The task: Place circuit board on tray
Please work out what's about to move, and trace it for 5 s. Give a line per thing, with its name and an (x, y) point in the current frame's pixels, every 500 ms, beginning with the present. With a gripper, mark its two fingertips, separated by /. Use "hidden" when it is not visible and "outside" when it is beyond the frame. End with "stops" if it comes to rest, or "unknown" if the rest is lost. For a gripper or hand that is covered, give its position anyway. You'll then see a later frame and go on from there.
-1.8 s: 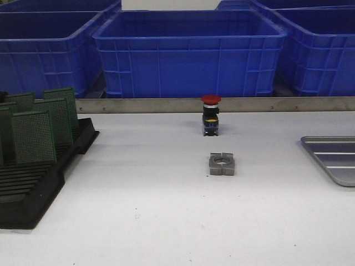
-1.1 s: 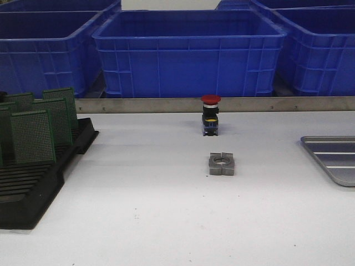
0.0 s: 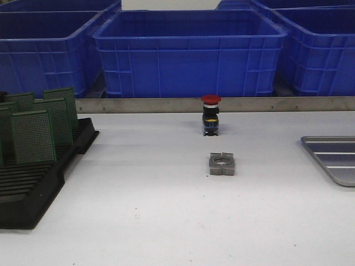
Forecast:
green perforated circuit board: (34, 137) (34, 137) (34, 137) (34, 137) (34, 137) (30, 137) (41, 113) (103, 76) (166, 76) (171, 73) (171, 73)
robot's left gripper: outside outside outside (19, 87)/outside (28, 106)/(10, 124) (25, 132)/(15, 140) (33, 108)/(33, 108) (91, 64)/(90, 64) (154, 73)/(154, 73) (159, 71)/(159, 71) (160, 71)/(159, 71)

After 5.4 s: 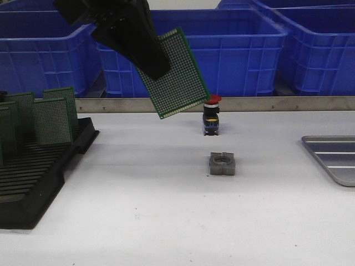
green perforated circuit board: (171, 73) (171, 73) (171, 73) (171, 74) (173, 75) (281, 63) (339, 108) (354, 135) (351, 145) (347, 158) (346, 162)
robot's left gripper: (160, 71)/(159, 71) (160, 71)/(159, 71) (160, 70)/(160, 71) (160, 71)/(159, 71) (164, 66)/(154, 77) (165, 65)/(154, 77) (165, 65)/(154, 77) (165, 65)/(154, 77) (165, 65)/(154, 77) (165, 65)/(154, 77) (155, 66)/(143, 80)
robot's right gripper: outside (285, 27)/(292, 32) (208, 68)/(216, 70) (187, 84)/(190, 85) (188, 85)/(188, 85) (287, 69)/(287, 69) outside outside outside outside outside

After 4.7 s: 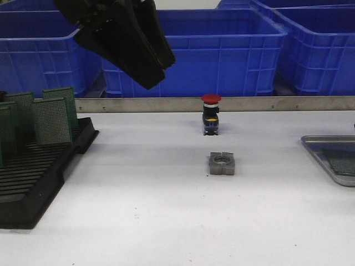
green perforated circuit board: (53, 122) (53, 122) (53, 122) (53, 122) (63, 91) (74, 60) (95, 17) (199, 35) (204, 44) stops
robot's left gripper: (165, 65)/(154, 77) (113, 56)/(98, 72) (42, 52)/(31, 70) (50, 95)/(39, 112) (51, 115)/(42, 130) (46, 112)/(46, 112) (95, 21)/(95, 21) (190, 42)/(190, 42) (196, 51)/(196, 51) stops
robot's right gripper: outside outside outside outside outside outside outside (352, 91)/outside (302, 17)/(305, 24) (242, 19)/(241, 24) (229, 41)/(229, 42)

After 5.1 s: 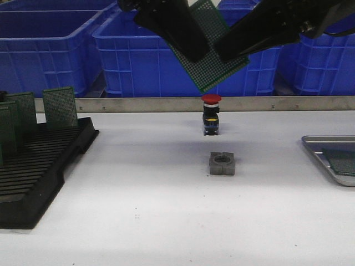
green perforated circuit board: (206, 45) (211, 42) (304, 42) (345, 103) (351, 132) (341, 154) (338, 158) stops
robot's left gripper: (197, 52)/(197, 52) (201, 46)/(201, 52) (202, 45)/(202, 52) (202, 45)/(202, 52) (202, 45)/(202, 52) (202, 45)/(202, 52) (203, 44)/(206, 48) outside outside outside outside
robot's right gripper: (229, 43)/(229, 43) (229, 42)/(229, 43) (332, 30)/(332, 31) outside outside outside outside (332, 39)/outside outside outside outside

